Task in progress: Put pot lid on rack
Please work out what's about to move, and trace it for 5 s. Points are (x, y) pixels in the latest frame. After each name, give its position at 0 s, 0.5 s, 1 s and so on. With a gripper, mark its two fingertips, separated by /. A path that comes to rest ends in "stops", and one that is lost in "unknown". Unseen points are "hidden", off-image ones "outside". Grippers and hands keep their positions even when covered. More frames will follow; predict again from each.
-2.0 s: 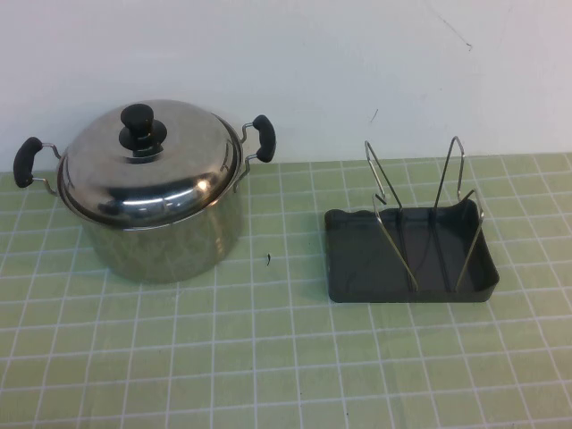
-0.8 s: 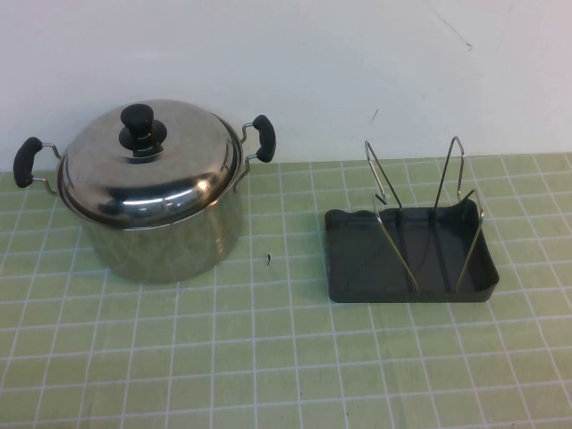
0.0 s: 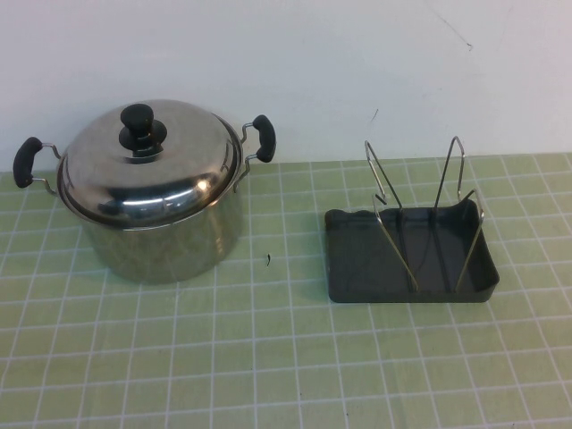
steel pot lid with black knob: (149, 162) (149, 162) (149, 162) (149, 162) (151, 162) (230, 133) (359, 84) (481, 86) (529, 134) hidden hidden
robot's left gripper: outside outside outside (60, 31)/(115, 33) (121, 67)/(163, 73) (130, 48)/(155, 52) outside outside outside outside outside
robot's right gripper: outside outside outside outside outside outside outside outside outside outside (562, 28)/(567, 28)

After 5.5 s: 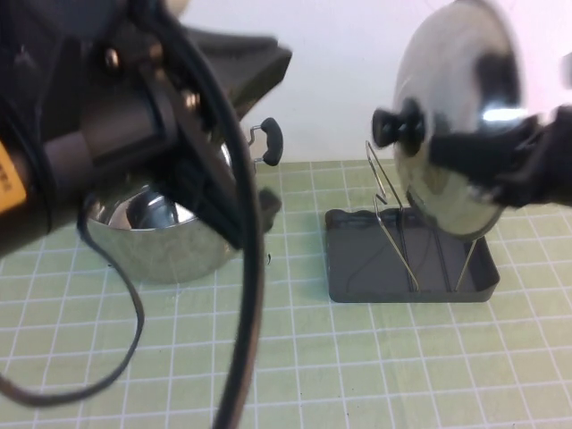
steel pot lid with black knob: (456, 121) (418, 171) (423, 188) stops
robot's left gripper: outside (229, 62)/(230, 62) outside outside outside (68, 336)/(69, 336) (69, 337)/(70, 337) (19, 348)/(19, 348) outside outside outside
robot's right gripper: (427, 133)/(434, 131) (396, 192)/(403, 188) (402, 171)/(435, 153) (453, 83)/(463, 72) outside outside outside stops

